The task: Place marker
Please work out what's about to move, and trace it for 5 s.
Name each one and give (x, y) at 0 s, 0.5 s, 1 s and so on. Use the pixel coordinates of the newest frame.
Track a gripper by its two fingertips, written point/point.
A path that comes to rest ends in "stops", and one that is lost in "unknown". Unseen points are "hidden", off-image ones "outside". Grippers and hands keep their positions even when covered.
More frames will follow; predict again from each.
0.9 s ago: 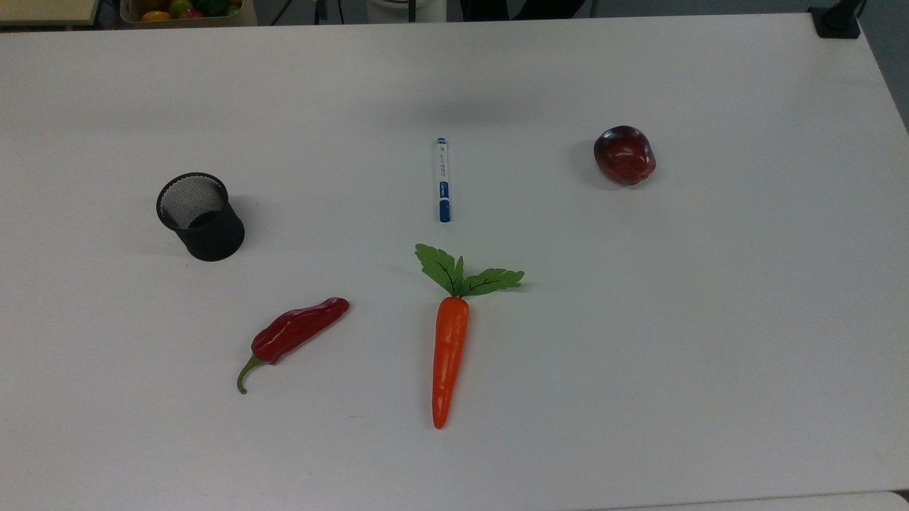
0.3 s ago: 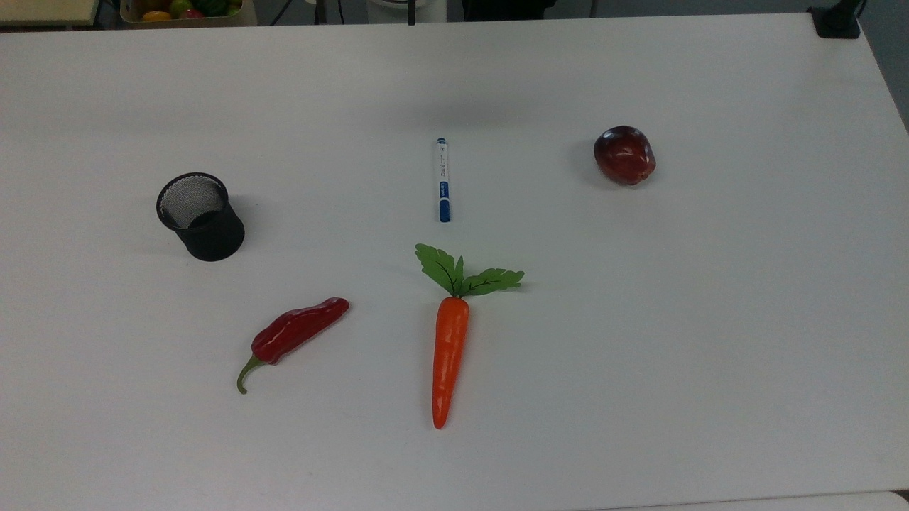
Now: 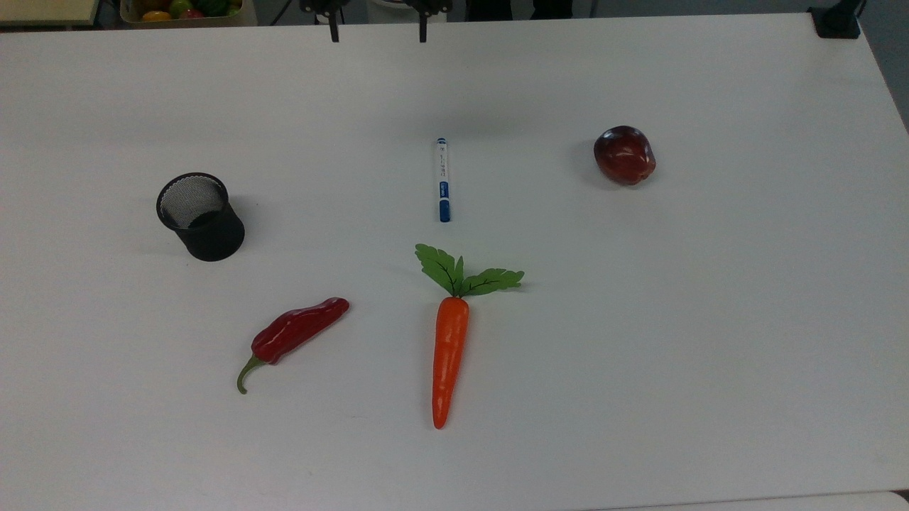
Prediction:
white marker with blue cap: (443, 180) (443, 180) (443, 180) (443, 180) (443, 180) (445, 179) (454, 159) (458, 97) (367, 79) (259, 81) (144, 130)
gripper: (341, 38)/(419, 37) (396, 108)/(468, 106) (415, 170)/(479, 166) (418, 202)/(477, 197) (431, 211)/(461, 208) (441, 210)/(453, 209) (448, 191)/(459, 191) (453, 126)/(465, 126) (400, 93)/(414, 94) (241, 100)/(255, 102) (117, 147)/(131, 152)

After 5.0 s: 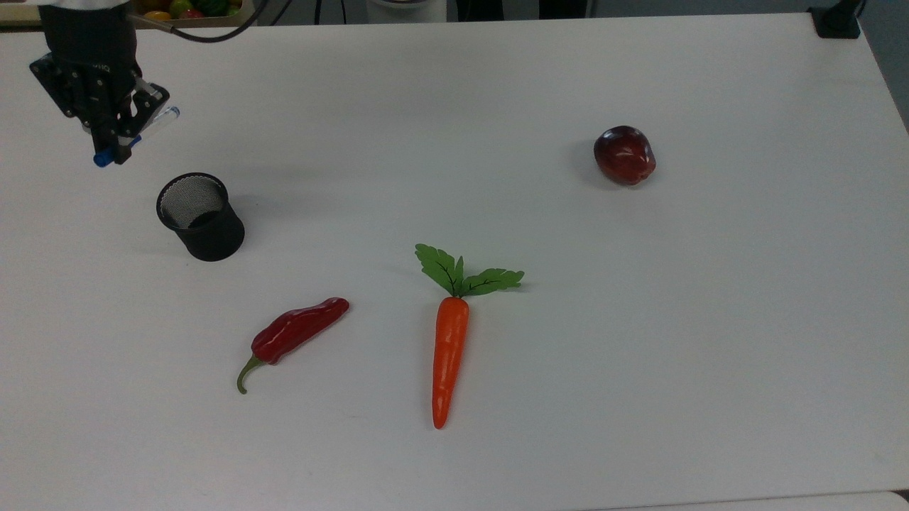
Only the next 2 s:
white marker with blue cap: (136, 136) (147, 197) (171, 215) (196, 217) (197, 217)
gripper: (111, 153)/(125, 157) (116, 214)/(129, 218) (147, 234)/(162, 238) (131, 225)/(184, 240) (213, 212)/(287, 222)

